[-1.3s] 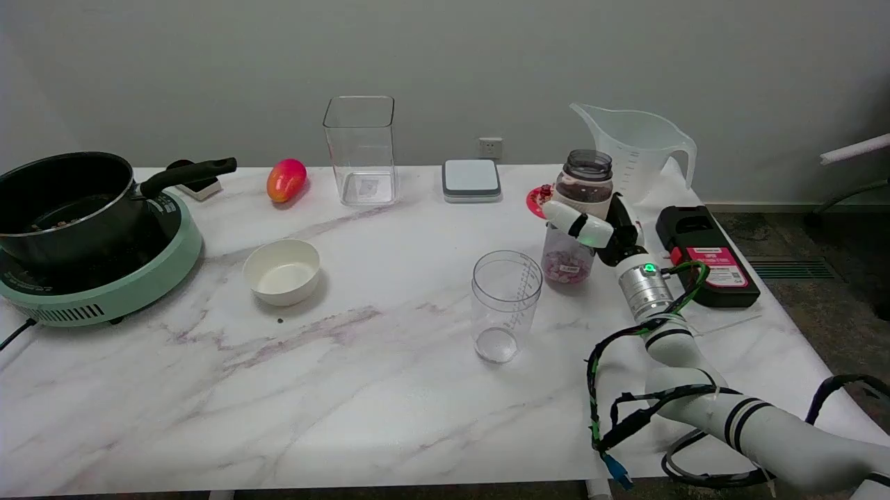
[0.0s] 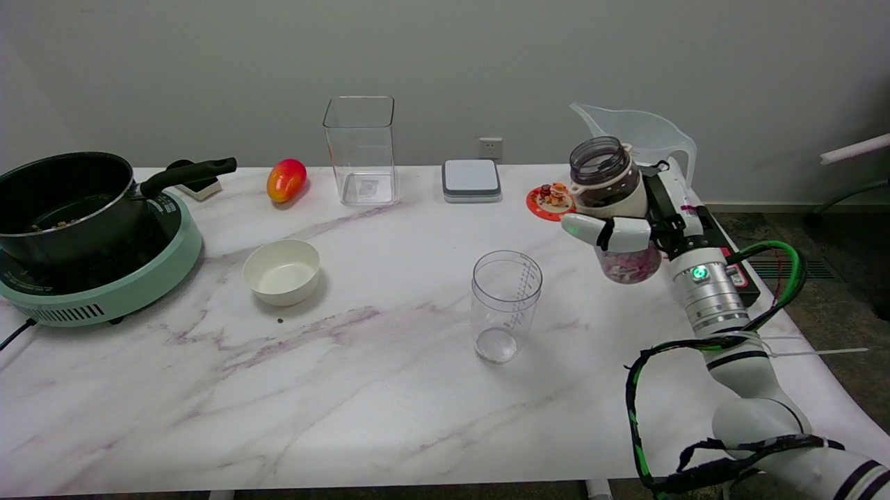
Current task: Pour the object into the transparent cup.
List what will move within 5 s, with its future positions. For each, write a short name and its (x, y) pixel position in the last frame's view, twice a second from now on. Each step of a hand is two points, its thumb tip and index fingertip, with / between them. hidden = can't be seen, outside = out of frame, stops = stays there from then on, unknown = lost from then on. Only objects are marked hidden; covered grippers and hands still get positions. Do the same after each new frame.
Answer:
clear bottle with beige sleeve: (615, 211) (623, 214) (630, 218) (638, 221) (631, 215) (624, 212) (613, 216) (606, 212) (606, 206) stops
pink and white candies: (630, 264) (647, 256) (664, 247) (681, 239) (676, 230) (669, 223) (655, 220) (617, 224) (581, 230) (564, 236) (557, 242)
white five-fingered robot hand: (563, 221)/(576, 192) (569, 233)/(588, 186) (574, 245)/(601, 181) (580, 257)/(613, 175) (578, 255)/(600, 174) (576, 256)/(587, 175) (572, 264)/(572, 181) (570, 264)/(561, 180) (573, 260)/(556, 178) (575, 260)/(551, 178) (578, 260)/(546, 177)

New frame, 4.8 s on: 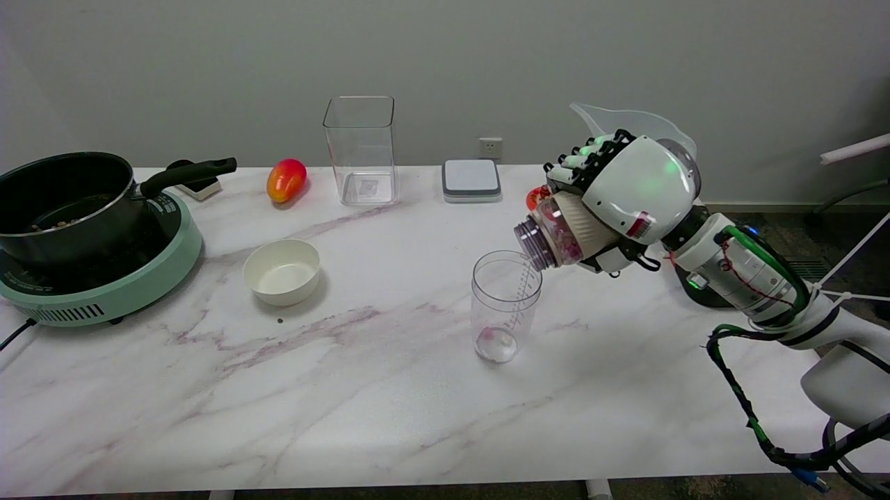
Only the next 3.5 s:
clear bottle with beige sleeve: (605, 203) (603, 200) (602, 196) (602, 193) (601, 187) (599, 181) (597, 185) (594, 189)
pink and white candies: (559, 240) (551, 250) (530, 285) (523, 297) (520, 301) (519, 301) (516, 308) (513, 314)
white five-fingered robot hand: (577, 261)/(548, 178) (578, 258)/(543, 176) (578, 256)/(538, 175) (580, 254)/(537, 175) (581, 250)/(533, 174) (580, 244)/(527, 169) (580, 247)/(524, 176) (580, 249)/(521, 182)

